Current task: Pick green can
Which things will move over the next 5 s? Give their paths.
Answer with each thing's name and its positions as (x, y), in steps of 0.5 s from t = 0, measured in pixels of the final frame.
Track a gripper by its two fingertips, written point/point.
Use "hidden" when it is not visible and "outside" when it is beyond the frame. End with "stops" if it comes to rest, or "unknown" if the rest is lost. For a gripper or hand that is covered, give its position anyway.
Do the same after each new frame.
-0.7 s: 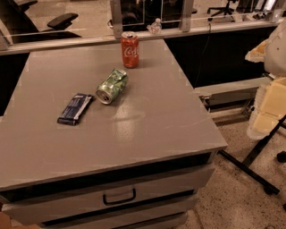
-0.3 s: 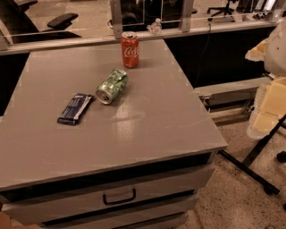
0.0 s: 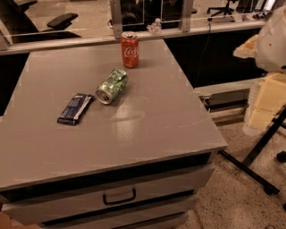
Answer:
robot gripper: (234, 54)/(250, 134) (184, 52)/(222, 126) (156, 50)/(202, 119) (143, 48)/(191, 113) (139, 42)/(190, 104) (134, 38)/(191, 89) (122, 42)/(180, 83) (107, 47)/(165, 81) (97, 55)/(151, 86) (90, 62)/(141, 90) (93, 73)/(132, 92)

